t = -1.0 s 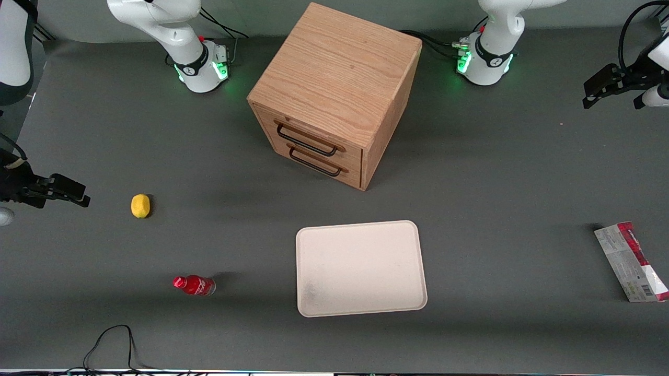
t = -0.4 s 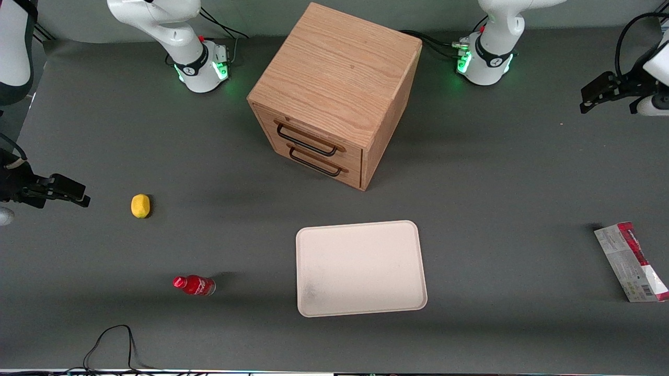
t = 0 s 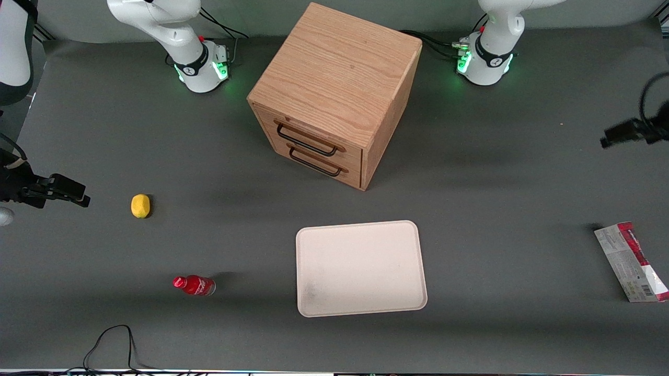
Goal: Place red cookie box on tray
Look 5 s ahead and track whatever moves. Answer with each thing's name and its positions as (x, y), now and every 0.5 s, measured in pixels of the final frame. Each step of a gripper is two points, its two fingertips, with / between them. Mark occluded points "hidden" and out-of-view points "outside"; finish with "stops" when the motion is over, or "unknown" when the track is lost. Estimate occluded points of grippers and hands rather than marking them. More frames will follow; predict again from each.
red cookie box: (630, 262) (630, 262) (630, 262) (630, 262) (631, 262) (627, 252) (580, 241) (487, 231) (453, 237) (431, 248) (410, 258)
gripper: (602, 143)/(643, 139) (654, 232)/outside (645, 263)/outside (616, 262)/(644, 253) (623, 261)/(628, 260) (626, 256)/(628, 255) (595, 231)/(598, 232) (480, 223)/(483, 223) (422, 244)/(424, 244) (406, 252)/(407, 252) (403, 256)/(410, 256)

